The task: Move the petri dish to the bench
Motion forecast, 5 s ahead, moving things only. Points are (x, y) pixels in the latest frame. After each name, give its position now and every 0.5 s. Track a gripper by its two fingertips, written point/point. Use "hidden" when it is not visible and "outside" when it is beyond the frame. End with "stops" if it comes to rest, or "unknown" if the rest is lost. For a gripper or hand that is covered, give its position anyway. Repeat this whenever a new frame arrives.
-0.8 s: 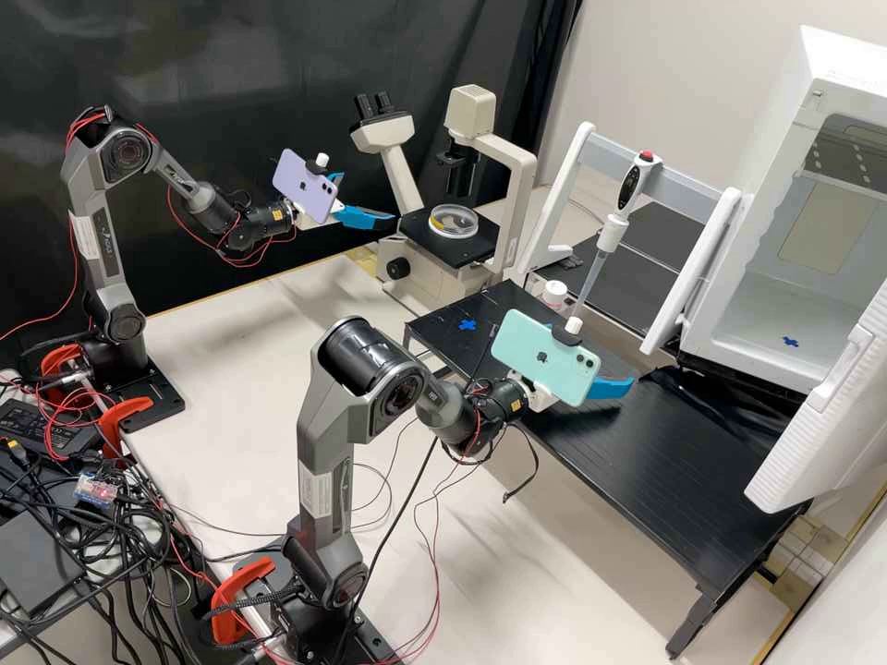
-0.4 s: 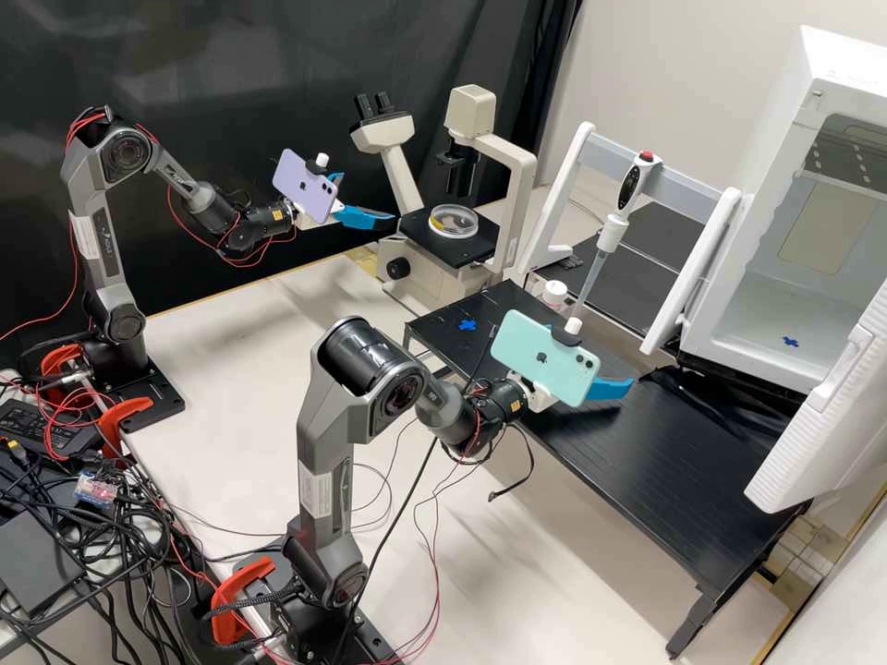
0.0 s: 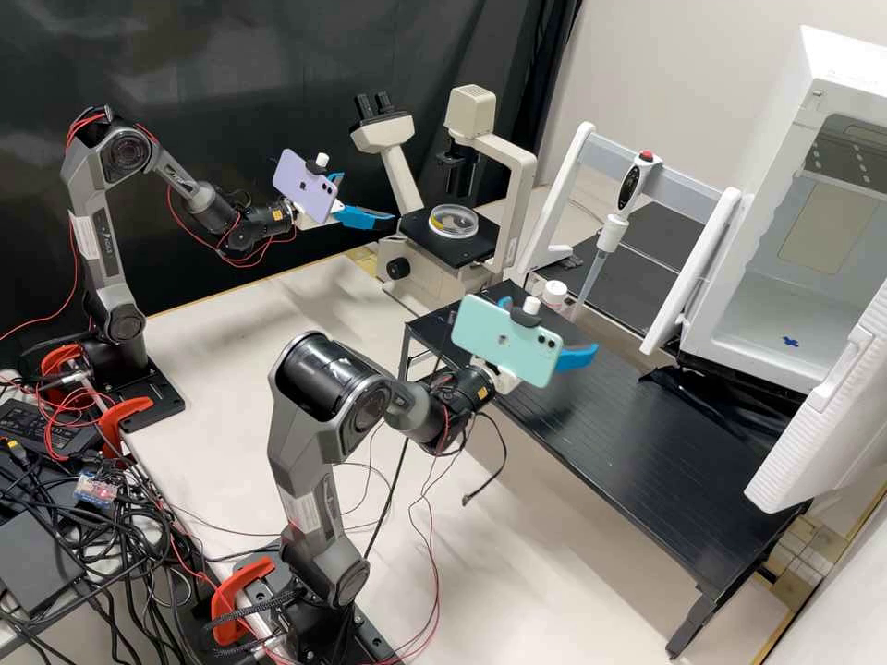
robot's right gripper: (596, 350)/(515, 303) (506, 257)/(419, 238) (461, 203)/(377, 195) (482, 213)/(404, 197) (490, 228)/(417, 208) (491, 234)/(420, 216) (475, 236)/(432, 225) (470, 239)/(427, 227) (469, 247)/(426, 235) stops

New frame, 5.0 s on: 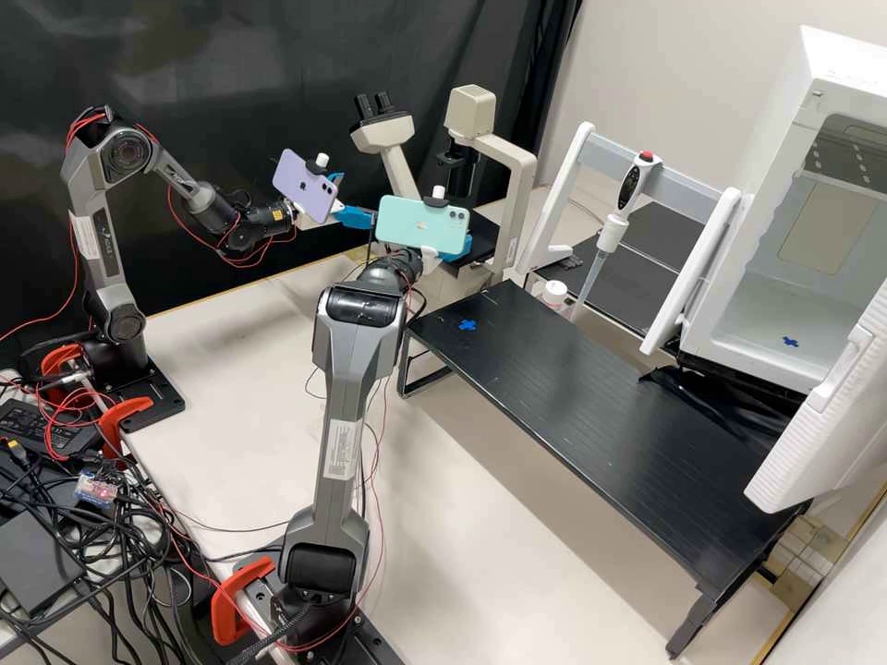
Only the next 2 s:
robot's right gripper: (466, 246)/(421, 235) (474, 260)/(424, 249) (505, 317)/(456, 300) (505, 323)/(454, 307) (517, 323)/(433, 300)

